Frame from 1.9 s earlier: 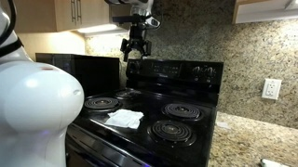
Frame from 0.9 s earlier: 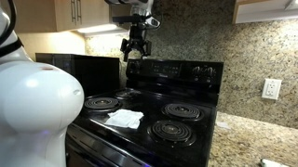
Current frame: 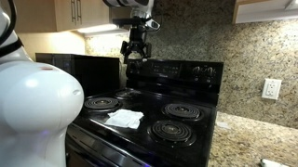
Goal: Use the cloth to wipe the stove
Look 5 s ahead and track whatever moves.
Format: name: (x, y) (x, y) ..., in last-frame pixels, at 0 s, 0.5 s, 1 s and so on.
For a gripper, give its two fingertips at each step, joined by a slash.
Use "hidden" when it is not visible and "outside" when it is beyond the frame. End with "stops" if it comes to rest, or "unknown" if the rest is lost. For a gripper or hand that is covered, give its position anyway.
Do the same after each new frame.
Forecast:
gripper: (142, 67)/(127, 64) (139, 75)/(124, 73) (134, 88)/(125, 86) (131, 100)/(130, 99) (132, 113)/(130, 112) (126, 119)/(125, 119) (118, 111)/(117, 111) (125, 107)/(124, 106) (128, 91)/(126, 91) (126, 96)/(122, 95) (122, 105)/(112, 103)

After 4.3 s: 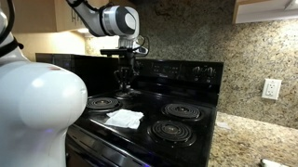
white cloth: (124, 119) (124, 119) (124, 119) (124, 119) (124, 119) (124, 119) (124, 118) (125, 116) (126, 114) (128, 112) (133, 110)
gripper: (127, 93)/(125, 93) (123, 102)/(114, 101) (127, 106)/(113, 104) (127, 105)/(113, 102) (127, 105)/(113, 102) (127, 107)/(113, 104) (129, 112)/(114, 109) (131, 119)/(118, 117) (125, 119)/(120, 118) (132, 117)/(131, 117) (145, 111)/(143, 111)

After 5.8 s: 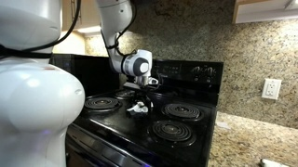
white cloth: (140, 108) (129, 108) (129, 110) (130, 110) (137, 107) (142, 101) (143, 100) (141, 100) (134, 102) (130, 104) (134, 105)
gripper: (140, 112)/(139, 112) (127, 112)/(126, 112) (130, 117)/(129, 116) (131, 116)/(130, 116) (138, 111)/(137, 111) (143, 103)/(142, 102) (145, 101)/(144, 101) (143, 104)/(142, 104) (133, 106)/(132, 106) (128, 109)/(127, 109) (131, 110)/(130, 110)

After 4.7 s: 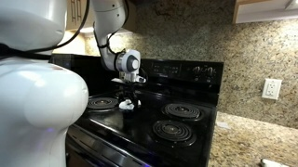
white cloth: (129, 105) (138, 105) (147, 103) (156, 101) (163, 100) (162, 102) (158, 103) (151, 106) (148, 111) (151, 117) (152, 119)
gripper: (128, 110)/(127, 110) (139, 110)/(137, 110) (152, 108)/(151, 108) (160, 103)/(159, 103) (165, 102)/(164, 101) (163, 107)/(162, 107) (159, 107)/(158, 106) (150, 111)/(149, 110) (144, 117)/(143, 117) (149, 125)/(148, 124) (157, 120)/(156, 120)

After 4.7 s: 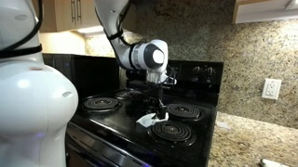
white cloth: (152, 119) (153, 119) (154, 119) (147, 109) (142, 100) (139, 98) (137, 98) (139, 101) (144, 105) (149, 110) (161, 115)
gripper: (153, 123)/(152, 123) (157, 120)/(156, 119) (155, 123)/(154, 122) (147, 111)/(146, 110) (142, 100)/(141, 100) (139, 95)/(138, 95) (136, 99)/(135, 99) (132, 103)/(131, 103) (130, 108)/(129, 107) (150, 115)/(149, 114) (165, 121)/(164, 120)

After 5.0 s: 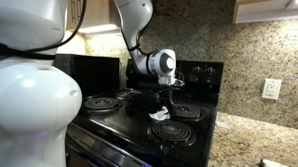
white cloth: (161, 115) (169, 117) (173, 117) (187, 121) (193, 122) (193, 120) (189, 118) (189, 119) (191, 121) (193, 123) (203, 120)
gripper: (165, 121)/(164, 120) (173, 126)/(172, 126) (177, 129)/(175, 128) (194, 129)/(193, 129) (201, 132)/(199, 132) (196, 125)/(194, 125) (191, 120)/(189, 120) (183, 126)/(182, 126) (183, 126)/(181, 125) (192, 128)/(190, 127) (205, 132)/(204, 131)

